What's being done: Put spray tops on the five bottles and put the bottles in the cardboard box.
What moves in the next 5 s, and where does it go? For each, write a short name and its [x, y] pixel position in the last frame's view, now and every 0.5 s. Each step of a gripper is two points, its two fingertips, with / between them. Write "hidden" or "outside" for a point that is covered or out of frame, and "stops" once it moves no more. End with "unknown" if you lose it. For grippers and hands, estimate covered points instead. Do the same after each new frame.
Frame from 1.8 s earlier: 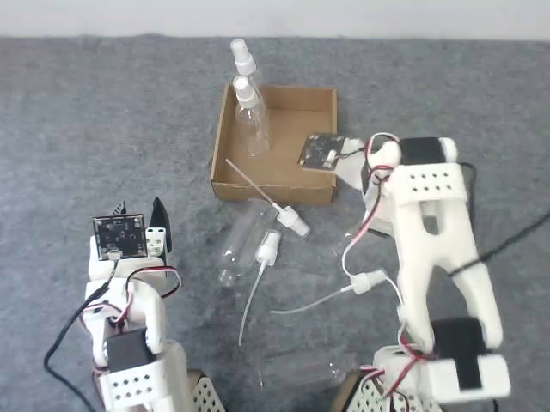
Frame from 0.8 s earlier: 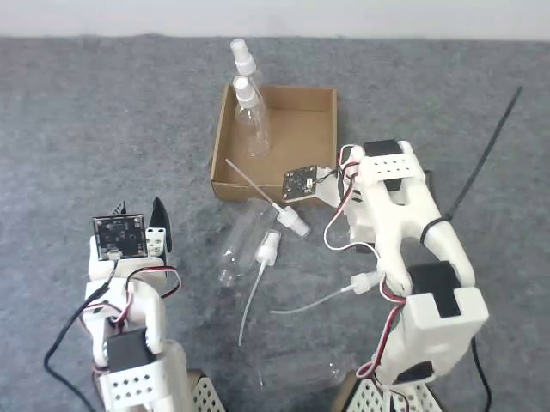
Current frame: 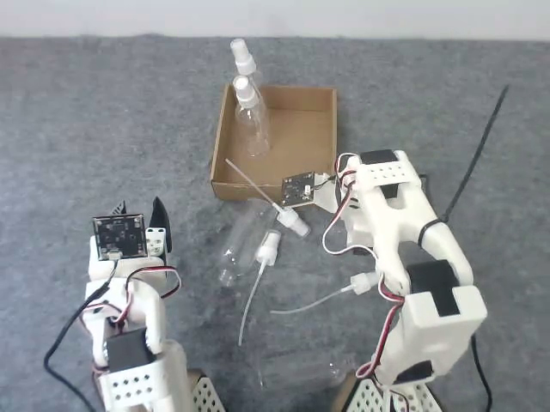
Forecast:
clear plastic bottle: hidden hidden [378, 221] [380, 211] [382, 207] [389, 215] [400, 219] [413, 219] [441, 217] [468, 215] [480, 215]
left gripper: [124, 201]/[157, 197] [124, 201]/[157, 197] [124, 201]/[157, 197] [124, 201]/[157, 197] [124, 201]/[157, 197] [124, 201]/[157, 197] [131, 197]/[166, 192] [157, 193]/[195, 190] [221, 215]/[253, 224] [284, 236]/[311, 258] [326, 255]/[349, 284]
right gripper: [380, 257]/[374, 222] [376, 249]/[378, 214] [372, 242]/[382, 205] [366, 222]/[390, 193] [360, 214]/[395, 189] [361, 220]/[402, 195] [371, 216]/[416, 199] [385, 208]/[431, 200] [417, 204]/[461, 201] [449, 199]/[492, 203] [462, 197]/[504, 204]

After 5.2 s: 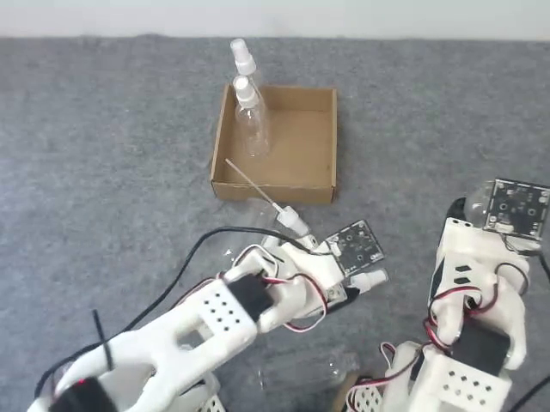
clear plastic bottle: [480, 215] [480, 215] [477, 214] [477, 214] [468, 213] stops
white spray top with tube: [346, 289] [346, 289] [346, 289] hidden [337, 282] [337, 282] [337, 282] [337, 282] [339, 282] [342, 282] [347, 275]
left gripper: [337, 262]/[359, 292] [345, 261]/[366, 290] [341, 268]/[357, 297] [334, 264]/[350, 293] [319, 260]/[336, 289] [304, 267]/[321, 296] [302, 270]/[318, 298] [315, 259]/[331, 287] [335, 259]/[352, 288] [342, 259]/[358, 286] [342, 258]/[358, 285]
right gripper: [462, 197]/[504, 204] [462, 197]/[504, 204] [458, 196]/[501, 203] [458, 196]/[501, 203] [448, 196]/[492, 202] stops

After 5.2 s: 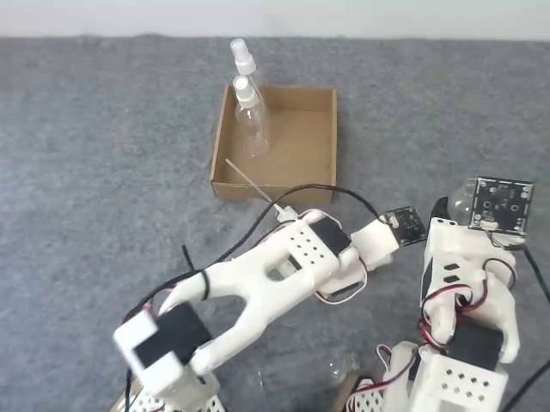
clear plastic bottle: [467, 213] [472, 214] stops
white spray top with tube: [350, 271] [349, 269] [349, 268] [349, 268] [349, 268] hidden hidden hidden [297, 274] stops
left gripper: [339, 257]/[356, 285] [323, 256]/[342, 282] [348, 251]/[368, 277] [358, 256]/[375, 283] [357, 255]/[370, 278] [352, 256]/[361, 274] [339, 251]/[349, 266] [316, 246]/[328, 260] [309, 254]/[322, 268] [307, 259]/[320, 273] [305, 256]/[318, 270]
right gripper: [446, 197]/[491, 202] [452, 198]/[496, 204] [461, 200]/[504, 206] [460, 200]/[503, 206] stops

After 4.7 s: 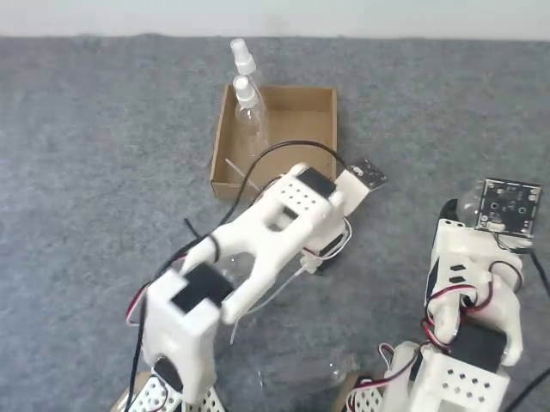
clear plastic bottle: [474, 215] [474, 215] [474, 215] [448, 211] [411, 213] [383, 218] [367, 221] [355, 224] [353, 229] [337, 236] [324, 238]
white spray top with tube: [297, 274] [294, 268] [292, 263] [276, 260] [263, 253] [254, 227] [240, 208] [226, 194] [215, 192] [211, 187] [200, 191]
left gripper: [306, 259]/[320, 273] [304, 253]/[318, 267] [302, 248]/[315, 262] [289, 232]/[302, 245] [281, 212]/[296, 225] [260, 193]/[280, 204] [238, 180]/[263, 187] [216, 172]/[246, 174] [201, 172]/[234, 173] [194, 167]/[228, 168] [179, 174]/[216, 172]
right gripper: [455, 199]/[499, 205] [455, 199]/[499, 205] [455, 199]/[499, 205] [424, 197]/[469, 199] [384, 203]/[429, 197] [356, 213]/[399, 201] [339, 218]/[382, 203] [329, 222]/[370, 205] [327, 225]/[368, 207] [310, 235]/[350, 213] [296, 237]/[335, 213]

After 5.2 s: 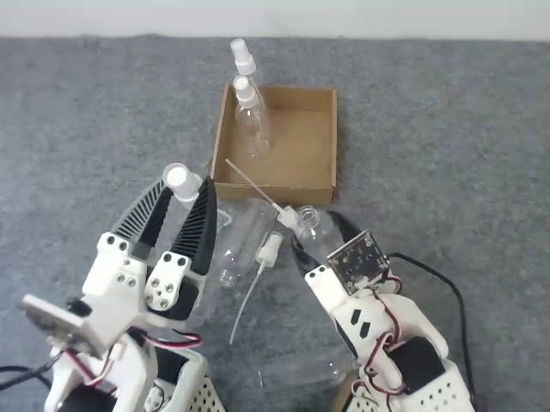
clear plastic bottle: [320, 238] [305, 240] [294, 244] [283, 247] [278, 251] stops
white spray top with tube: [194, 195] [174, 185] [180, 184] [186, 184] [198, 185] [205, 192] [199, 196] [189, 197] [213, 203] [226, 207] [234, 208]
left gripper: [171, 180]/[209, 177] [148, 177]/[187, 167] [152, 176]/[192, 165] [157, 174]/[197, 164] [171, 177]/[209, 166] [180, 181]/[218, 174] [172, 186]/[212, 177] [162, 191]/[204, 178] [188, 194]/[230, 189] [202, 196]/[242, 193] [211, 197]/[247, 194]
right gripper: [291, 236]/[329, 211] [277, 239]/[311, 213] [265, 243]/[298, 215] [254, 247]/[285, 217] [247, 252]/[277, 221] stops

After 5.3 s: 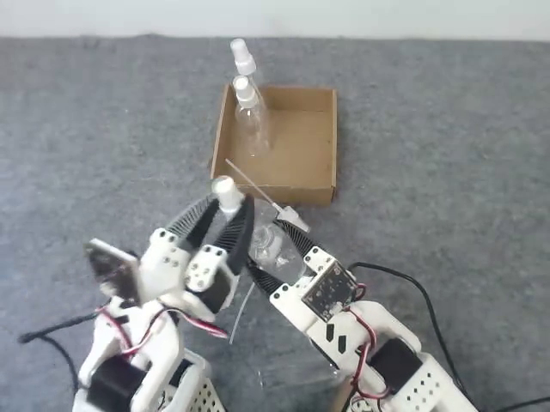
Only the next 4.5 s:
clear plastic bottle: [278, 251] [279, 250] [282, 248] [284, 247] [282, 248] [281, 250] [280, 251] [283, 249] [287, 246] [289, 247]
white spray top with tube: [238, 209] [253, 217] [265, 224] [267, 228] [265, 231] [268, 236] [271, 240] [275, 237] [280, 232] [281, 233]
left gripper: [217, 197]/[250, 195] [236, 200]/[267, 202] [246, 204]/[283, 214] [245, 199]/[280, 211] [243, 194]/[266, 202] [256, 203]/[272, 211] [262, 213]/[288, 231] [229, 200]/[266, 218] [178, 180]/[220, 187] [139, 179]/[177, 176]
right gripper: [246, 253]/[274, 220] [248, 254]/[276, 217] [250, 248]/[281, 215] [252, 245]/[283, 213] [250, 248]/[280, 215] [248, 250]/[278, 218] [247, 250]/[277, 219] [251, 245]/[281, 216] [257, 238]/[289, 212] [259, 240]/[290, 215]

